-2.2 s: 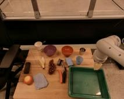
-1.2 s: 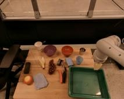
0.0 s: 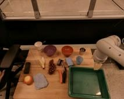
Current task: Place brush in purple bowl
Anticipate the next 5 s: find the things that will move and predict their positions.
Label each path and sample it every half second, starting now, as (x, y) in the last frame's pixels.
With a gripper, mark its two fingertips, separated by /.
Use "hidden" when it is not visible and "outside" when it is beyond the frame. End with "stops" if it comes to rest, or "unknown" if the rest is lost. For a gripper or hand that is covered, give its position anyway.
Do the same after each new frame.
robot's right gripper: (94, 70)/(92, 58) (94, 70)/(92, 58) (94, 70)/(92, 58) (94, 70)/(92, 58) (94, 68)/(90, 56) (87, 65)/(80, 55) (82, 66)/(71, 60) (81, 67)/(70, 62) (72, 64)/(61, 60) (68, 63)/(58, 60) (68, 65)/(58, 62)

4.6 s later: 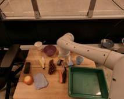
black-handled brush: (63, 71) (63, 71) (63, 71) (63, 71) (62, 70) (62, 68) (61, 64) (59, 56) (57, 50) (56, 50) (56, 50)
orange carrot: (61, 76) (61, 76) (61, 76) (60, 77) (59, 77) (56, 78) stops
robot's right gripper: (68, 63)/(57, 60) (68, 65)/(58, 63) (67, 68)/(57, 66) (67, 70)/(57, 68) (65, 71)/(60, 70) (63, 69)/(62, 69) (62, 64)/(62, 64) (61, 56)/(60, 56) (59, 51)/(58, 51) stops

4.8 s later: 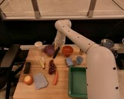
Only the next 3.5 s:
black-handled brush: (56, 49) (56, 50) (55, 51) (54, 51) (53, 51) (52, 52) (53, 53) (53, 55)
robot's right gripper: (58, 51)/(57, 51) (57, 52)/(56, 51) (57, 52)/(56, 52) (54, 52)/(54, 51) (53, 52)/(53, 52) (54, 53)/(51, 53) (58, 54)/(48, 54) (59, 53)/(48, 53)

